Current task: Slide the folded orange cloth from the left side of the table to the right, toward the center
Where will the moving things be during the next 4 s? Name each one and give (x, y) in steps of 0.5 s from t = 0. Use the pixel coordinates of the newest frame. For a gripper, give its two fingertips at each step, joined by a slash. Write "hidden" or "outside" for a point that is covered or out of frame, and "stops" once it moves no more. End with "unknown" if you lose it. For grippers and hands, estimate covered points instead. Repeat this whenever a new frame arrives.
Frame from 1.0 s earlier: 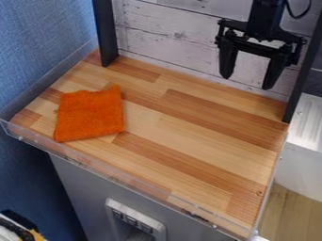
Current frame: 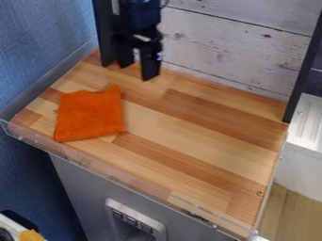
folded orange cloth: (90, 113) (90, 113) (90, 113) (90, 113) (90, 113) (90, 113) (103, 112) (131, 112) (152, 113)
black robot gripper: (126, 66)/(149, 79) (93, 61)/(111, 74) (79, 68)/(88, 75) (83, 81)/(88, 85) (92, 99)/(95, 102) (96, 113)/(100, 115) (110, 114)/(114, 116) (136, 113)/(141, 115) (156, 114)/(161, 116)

